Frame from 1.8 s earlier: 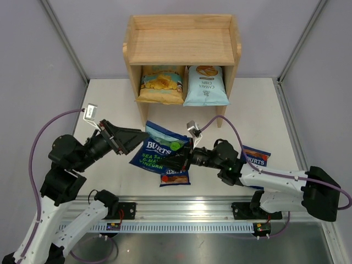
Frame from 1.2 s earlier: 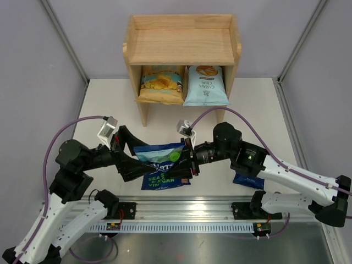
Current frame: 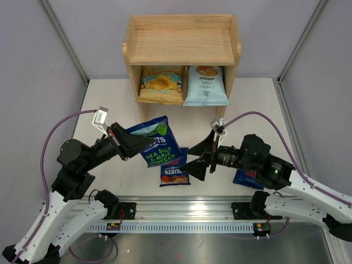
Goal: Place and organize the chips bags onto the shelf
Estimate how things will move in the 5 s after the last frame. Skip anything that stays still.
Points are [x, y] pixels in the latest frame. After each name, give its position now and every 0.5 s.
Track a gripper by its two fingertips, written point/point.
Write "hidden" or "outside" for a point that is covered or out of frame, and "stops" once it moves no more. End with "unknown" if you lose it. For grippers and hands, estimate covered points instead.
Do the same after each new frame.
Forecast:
blue Burts sea salt and malt vinegar bag: [156, 141] [156, 134] [155, 131] [158, 131] [172, 125] [193, 89] [206, 53] [211, 39] [213, 43] [214, 47] [214, 48]
robot's left gripper: [154, 138]/[154, 138] [151, 125]/[151, 125] [148, 128]/[147, 127] [149, 124]/[149, 123] [132, 122]/[140, 117] [123, 135]/[142, 134] [120, 148]/[139, 149] [119, 148]/[137, 149] [118, 149]/[137, 151] stops
robot's right gripper: [180, 167]/[187, 151] [167, 160]/[170, 148] [165, 140]/[166, 134] [171, 137]/[172, 135] [182, 132]/[184, 133] [200, 104]/[200, 107] [219, 47]/[218, 53] [217, 44]/[217, 50] [217, 46]/[218, 56] [223, 44]/[224, 59] [222, 49]/[223, 64]

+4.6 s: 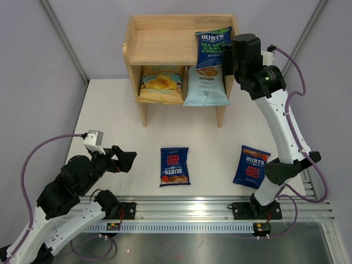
robot's left gripper: [117, 149]/[136, 152] [117, 150]/[135, 153] [116, 151]/[134, 153] [114, 152]/[131, 155] [113, 153]/[131, 155] [112, 153]/[129, 155] [113, 153]/[132, 154] [140, 162]/[158, 163] [151, 170]/[167, 169] [163, 167]/[167, 167] [163, 162]/[163, 162]
robot's right gripper: [222, 45]/[223, 60] [222, 53]/[223, 64] [224, 57]/[224, 63] [221, 52]/[220, 58] [224, 47]/[224, 59] [228, 48]/[229, 73] [237, 63]/[241, 85] [213, 119]/[228, 126] [200, 153]/[211, 156] [204, 158]/[213, 158] [201, 166]/[209, 168]

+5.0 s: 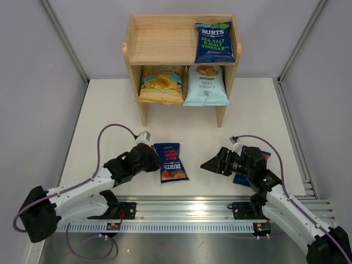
blue Burts spicy sweet chilli bag: [171, 162] [169, 161] [174, 157] [175, 159] [175, 161] [180, 161] [182, 157] [182, 155] [178, 158] [176, 158] [173, 157]
robot's left gripper: [163, 162]/[163, 162] [161, 155]/[161, 155] [168, 153]/[168, 153] [172, 155]/[172, 155] [173, 159]/[173, 159] [176, 162]/[176, 163] [161, 158]/[168, 164] [159, 159]/[166, 161] [157, 159]/[157, 160] [154, 161]/[154, 161] [152, 159]/[152, 159]
robot's right gripper: [201, 166]/[209, 168] [199, 166]/[203, 168] [191, 168]/[193, 178] [191, 159]/[191, 171] [187, 157]/[188, 169] [186, 160]/[186, 163] [193, 153]/[193, 154] [188, 153]/[188, 152] [187, 158]/[187, 157] [183, 157]/[184, 156] [178, 160]/[178, 159]

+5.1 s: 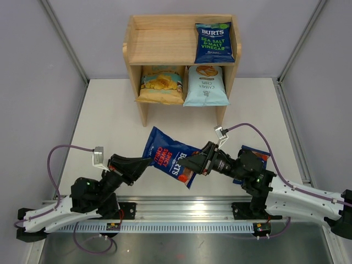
blue Burts spicy sweet chilli bag: [173, 156] [171, 154] [176, 150] [178, 112] [180, 55] [179, 39] stops
robot's left gripper: [151, 157]/[151, 157] [149, 155]/[149, 155] [141, 148]/[146, 153] [108, 144]/[122, 140] [116, 146]/[139, 149] [112, 148]/[134, 151] [111, 148]/[133, 151] [108, 149]/[129, 151] [105, 149]/[126, 150] [104, 149]/[125, 150] [102, 149]/[123, 150]
robot's right gripper: [178, 161]/[179, 159] [176, 163]/[177, 162] [182, 157]/[182, 157] [182, 119]/[182, 119] [181, 60]/[181, 61] [177, 40]/[178, 41] [179, 37]/[180, 42] [180, 40]/[182, 53] [182, 49]/[184, 59] [180, 55]/[180, 57] [177, 52]/[177, 56]

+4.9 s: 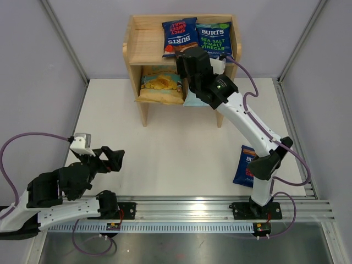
blue Burts spicy sweet chilli bag: [252, 167] [252, 167] [252, 167] [252, 167] [252, 167] [252, 167] [252, 167] [252, 169] [250, 168] [244, 162] [221, 151]
robot's left gripper: [103, 149]/[123, 150] [102, 149]/[122, 150] [101, 149]/[122, 149] [100, 150]/[121, 149] [102, 148]/[125, 147] [103, 148]/[126, 147] [104, 147]/[127, 147] [103, 148]/[125, 148] [105, 147]/[127, 148] [117, 146]/[138, 149] [163, 155]/[178, 168]
robot's right gripper: [178, 53]/[178, 55] [180, 48]/[181, 61] [178, 56]/[182, 77] [190, 105]/[203, 109] [219, 132]/[239, 135] [236, 145]/[251, 147] [239, 148]/[252, 149] [242, 152]/[248, 152] [247, 149]/[247, 149] [249, 140]/[249, 140] [237, 135]/[237, 135]

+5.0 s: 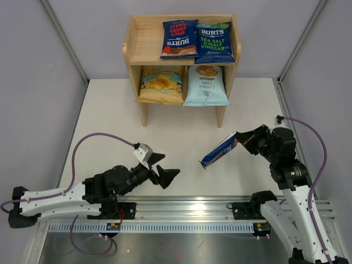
blue Burts spicy sweet chilli bag: [219, 150] [210, 147] [209, 152] [210, 151] [208, 150] [193, 136] [164, 89] [153, 48] [142, 28] [143, 26] [147, 30]
robot's left gripper: [165, 156]/[180, 170] [182, 159]/[197, 178] [187, 148]/[203, 165] [197, 155]/[204, 163] [204, 156]/[206, 158] [188, 143]/[189, 144] [156, 85]/[157, 86] [150, 50]/[151, 49] [141, 33]/[142, 32] [142, 29]/[143, 28] [148, 35]/[148, 34]
robot's right gripper: [236, 135]/[236, 135] [229, 132]/[229, 132] [228, 135]/[228, 135] [229, 135]/[229, 135] [230, 136]/[230, 137] [245, 131]/[248, 139] [247, 135]/[253, 142] [245, 139]/[251, 145] [241, 144]/[248, 149] [239, 148]/[246, 153] [240, 151]/[246, 154]

